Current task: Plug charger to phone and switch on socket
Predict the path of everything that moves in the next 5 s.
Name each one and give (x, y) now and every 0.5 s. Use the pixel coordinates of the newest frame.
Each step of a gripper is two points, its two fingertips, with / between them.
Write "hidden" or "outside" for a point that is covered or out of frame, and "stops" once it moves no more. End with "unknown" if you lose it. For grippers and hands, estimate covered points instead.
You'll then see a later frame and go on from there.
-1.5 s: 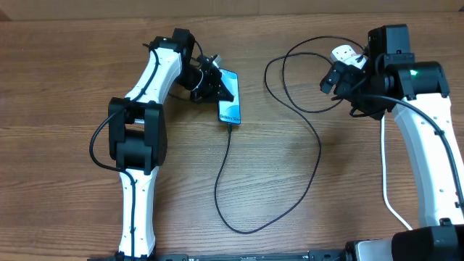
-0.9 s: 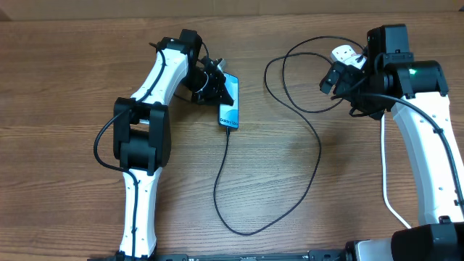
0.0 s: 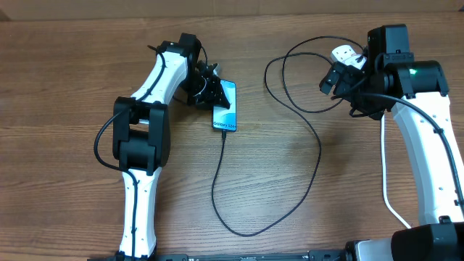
robot's left gripper: (221, 108)/(228, 106) (211, 110)/(226, 107) (188, 108)/(210, 105) (119, 37)/(165, 27) (110, 55)/(157, 45) stops
robot's right gripper: (325, 91)/(361, 106) (325, 91)/(361, 106) (325, 89)/(361, 104) (356, 81)/(393, 98) (397, 52)/(430, 72) (387, 60)/(418, 77) (376, 70)/(405, 86) (370, 68)/(399, 82) (370, 68)/(399, 83) (370, 70)/(399, 84) (369, 72)/(398, 86)

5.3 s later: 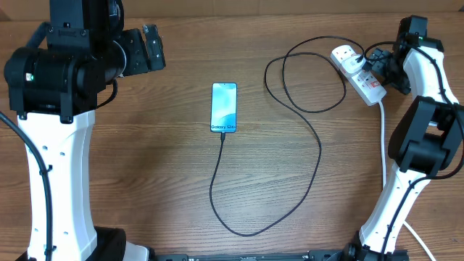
robot's right gripper: (368, 73)/(398, 87) (367, 73)/(397, 86) (365, 74)/(394, 87) (358, 83)/(388, 97) (395, 67)/(433, 92) (367, 109)/(411, 128) (366, 150)/(410, 172) (366, 149)/(410, 171) (352, 149)/(392, 162) (330, 149)/(365, 150) (325, 146)/(361, 140)

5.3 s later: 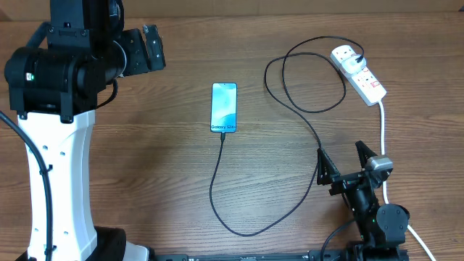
robot's left gripper: (109, 56)/(157, 46) (109, 56)/(157, 46) (109, 56)/(157, 46) (109, 56)/(157, 46) (109, 56)/(157, 46) (109, 56)/(157, 46) (113, 72)/(159, 63) (105, 145)/(150, 139) (111, 150)/(157, 152) (114, 147)/(157, 148) (116, 150)/(157, 150)
robot's right gripper: (322, 149)/(358, 142) (325, 148)/(364, 143) (330, 148)/(371, 143) stops

